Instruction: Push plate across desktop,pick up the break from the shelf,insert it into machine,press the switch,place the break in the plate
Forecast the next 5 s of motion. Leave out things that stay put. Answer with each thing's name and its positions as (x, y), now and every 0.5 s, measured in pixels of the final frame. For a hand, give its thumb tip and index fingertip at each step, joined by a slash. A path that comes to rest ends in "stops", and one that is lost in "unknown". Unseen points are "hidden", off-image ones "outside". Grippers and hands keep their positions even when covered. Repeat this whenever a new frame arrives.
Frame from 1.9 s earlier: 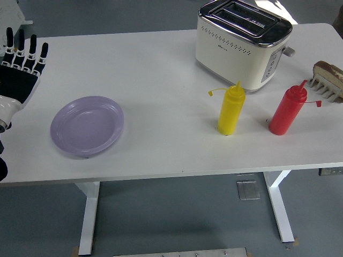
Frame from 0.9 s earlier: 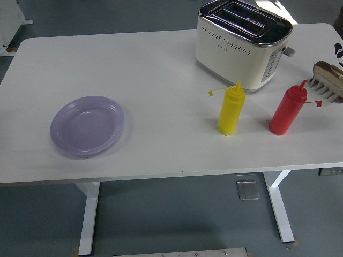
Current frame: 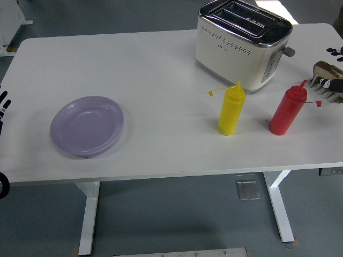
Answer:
purple plate: (87, 126) (87, 126) (87, 126) (87, 126) (89, 127) (97, 128) (106, 130) (118, 134) (135, 137) (145, 141) (153, 143)
slice of bread: (330, 79) (330, 79) (330, 79) (330, 79) (331, 78) (330, 74) (329, 68) (329, 58) (327, 46) (324, 31) (318, 20)
left robot hand: (0, 88)/(0, 84) (0, 89)/(11, 89) (1, 91)/(27, 94) (9, 89)/(37, 93) (25, 89)/(52, 94) (34, 89)/(61, 93) (45, 88)/(72, 93) (60, 88)/(87, 94) (78, 88)/(105, 95) (93, 88)/(118, 96) (102, 87)/(128, 96)
right robot hand: (316, 79)/(327, 50) (321, 79)/(331, 52) (321, 79)/(329, 56) (324, 76)/(328, 60) (327, 73)/(330, 61) (330, 68)/(333, 58) (335, 60)/(338, 52) (340, 49)/(342, 42) (341, 36)/(342, 29) (341, 20)/(342, 14) (337, 8)/(340, 1)

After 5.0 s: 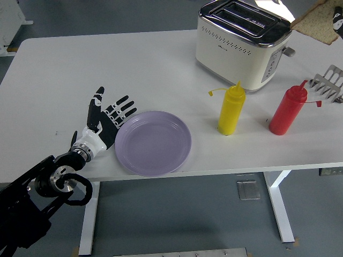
slice of bread: (318, 20) (306, 11) (292, 6) (274, 2) (254, 3) (249, 9) (250, 13) (244, 12) (241, 12) (240, 16) (237, 20)
left robot hand: (102, 87)/(128, 96) (98, 80)/(125, 89) (50, 66)/(83, 70) (11, 55)/(48, 56) (0, 52)/(34, 50) (0, 55)/(34, 50) (1, 57)/(39, 52) (3, 57)/(41, 51) (5, 57)/(43, 51) (8, 57)/(44, 51) (8, 58)/(44, 52)
right robot hand: (337, 8)/(340, 1) (326, 1)/(328, 0) outside outside outside (258, 0)/(260, 0) (253, 0)/(256, 0) (244, 3)/(248, 0) (237, 6)/(241, 0) (240, 10)/(244, 2) (241, 9)/(248, 2)

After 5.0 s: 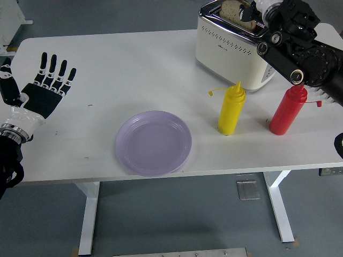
slice of bread: (237, 20) (235, 21) (235, 21) (235, 21) (235, 22) (234, 27) (234, 32) (234, 34) (234, 34) (235, 24) (235, 21)
gray toaster lever: hidden (289, 52) (289, 52) (289, 52) (289, 53) (286, 60) (283, 66) (282, 70) (281, 70) (287, 56) (289, 52)
right robot hand: (241, 9)/(248, 2) (287, 3)/(287, 0) (312, 15)/(306, 9) (308, 38)/(301, 30) (296, 54)/(287, 47) (289, 64)/(279, 58) (286, 71)/(277, 65) (283, 75)/(274, 69) (282, 76)/(274, 70) (296, 59)/(289, 52) (315, 18)/(311, 10)

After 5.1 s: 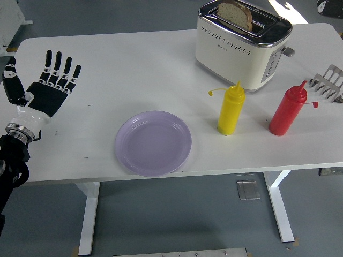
slice of bread: (235, 21) (235, 21) (235, 21) (235, 21) (235, 21) (235, 21) (235, 21) (236, 21) (239, 15) (240, 6) (241, 1)
left robot hand: (12, 57)/(49, 50) (13, 58)/(50, 52) (16, 60)/(52, 54) (19, 62)/(55, 58) (23, 64)/(58, 60) (25, 64)/(59, 60) (25, 63)/(59, 59) (24, 63)/(59, 59) (23, 64)/(58, 60) stops
right robot hand: (318, 9)/(316, 0) (274, 6)/(272, 0) (246, 5)/(246, 0) (234, 7)/(237, 0) (226, 14)/(232, 0) (221, 19)/(230, 4) (227, 21)/(233, 8) (230, 20)/(235, 8) (235, 11)/(239, 2) (238, 3)/(241, 0) outside

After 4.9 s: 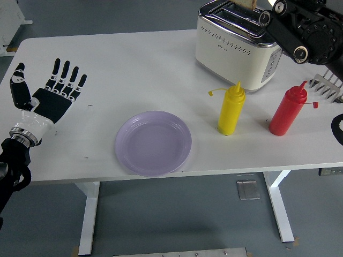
slice of bread: (241, 1) hidden (199, 1) (170, 61) (153, 116) (146, 133) (143, 135) (147, 135) (147, 135) (145, 140) (145, 141)
left robot hand: (22, 63)/(58, 59) (19, 63)/(55, 58) (17, 64)/(54, 59) (16, 64)/(52, 59) (16, 64)/(52, 59) (16, 63)/(51, 59) (16, 64)/(50, 60) (17, 65)/(51, 61) (18, 66)/(53, 62) (14, 65)/(49, 61) (9, 65)/(44, 60)
right robot hand: outside outside outside (166, 40)/(169, 27) (148, 95)/(150, 81) (142, 113)/(143, 99) (140, 115)/(143, 101) (144, 116)/(146, 102) (144, 116)/(146, 102) (140, 124)/(142, 108) (138, 122)/(136, 110)

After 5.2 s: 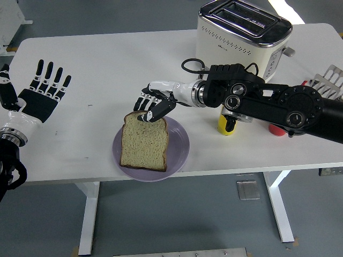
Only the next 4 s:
left robot hand: (6, 65)/(42, 60) (5, 63)/(41, 59) (10, 63)/(46, 59) (13, 56)/(50, 50) (15, 47)/(53, 41) (20, 44)/(59, 37) (26, 48)/(64, 42) stops
right robot hand: (138, 118)/(134, 110) (137, 107)/(133, 97) (155, 59)/(152, 49) (221, 27)/(210, 12) (300, 11)/(275, 0) (333, 16)/(317, 4) (340, 9)/(314, 15) (342, 8)/(319, 14) (342, 8)/(322, 13)

